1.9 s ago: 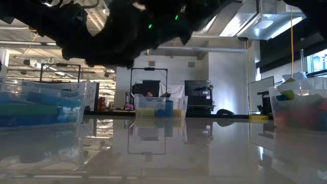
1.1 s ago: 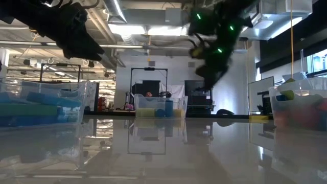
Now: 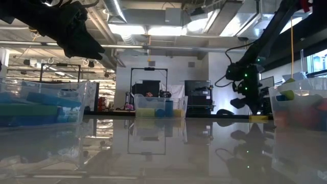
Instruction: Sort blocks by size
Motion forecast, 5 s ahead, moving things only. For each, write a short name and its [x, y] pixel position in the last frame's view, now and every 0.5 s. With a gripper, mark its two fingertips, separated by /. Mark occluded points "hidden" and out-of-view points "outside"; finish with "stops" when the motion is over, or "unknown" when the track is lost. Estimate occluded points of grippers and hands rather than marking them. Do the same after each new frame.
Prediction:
flat yellow block: [259, 118] [252, 118] [228, 118] [222, 118] [222, 118] [222, 118] [222, 118] [222, 118] [216, 112] [183, 79] [151, 47]
robot's left gripper: [102, 57]/[104, 51] [102, 57]/[104, 52] [105, 53]/[106, 47] [105, 53]/[106, 47] [104, 55]/[106, 48] [103, 56]/[105, 50] [102, 57]/[104, 51] [102, 58]/[104, 51] [102, 58]/[104, 51] [101, 58]/[104, 51] [98, 33]/[96, 21]
robot's right gripper: [254, 114]/[254, 114] [251, 116]/[251, 116] [220, 116]/[220, 116] [209, 101]/[209, 100] [219, 101]/[221, 99] [215, 101]/[215, 99] [220, 102]/[216, 101] [222, 116]/[216, 114] [224, 121]/[222, 121] [213, 107]/[212, 107] [166, 71]/[166, 73]

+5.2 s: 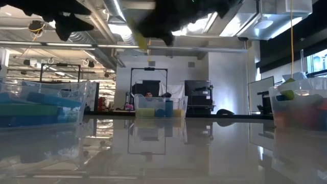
flat yellow block: [137, 34] [89, 60] [41, 85] hidden hidden hidden hidden hidden hidden hidden hidden
robot's left gripper: [94, 27]/[91, 14] [88, 17]/[83, 3] [88, 17]/[83, 3] [87, 16]/[84, 10] [81, 20]/[81, 20] [81, 24]/[81, 24] [80, 25]/[80, 25] [78, 23]/[78, 23] [77, 31]/[77, 31] [79, 38]/[79, 38] [84, 43]/[84, 42]
robot's right gripper: [136, 36]/[137, 40] [86, 20]/[91, 28] [50, 59]/[62, 67] [91, 33]/[98, 39] [136, 49]/[136, 49] [193, 50]/[193, 50] [224, 46]/[224, 47] [239, 46]/[239, 46] [246, 46]/[246, 46] [245, 56]/[245, 56] [246, 55]/[245, 55]

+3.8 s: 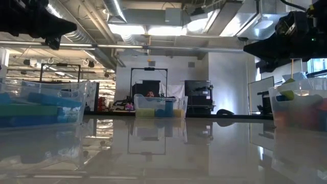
robot's left gripper: [76, 26]/[76, 26] [76, 36]/[76, 36] [83, 40]/[83, 39] [84, 43]/[84, 42] stops
robot's right gripper: [243, 49]/[243, 50] [246, 47]/[246, 48] [245, 57]/[245, 58] [250, 46]/[250, 46] [252, 58]/[251, 58] [257, 52]/[257, 52] stops

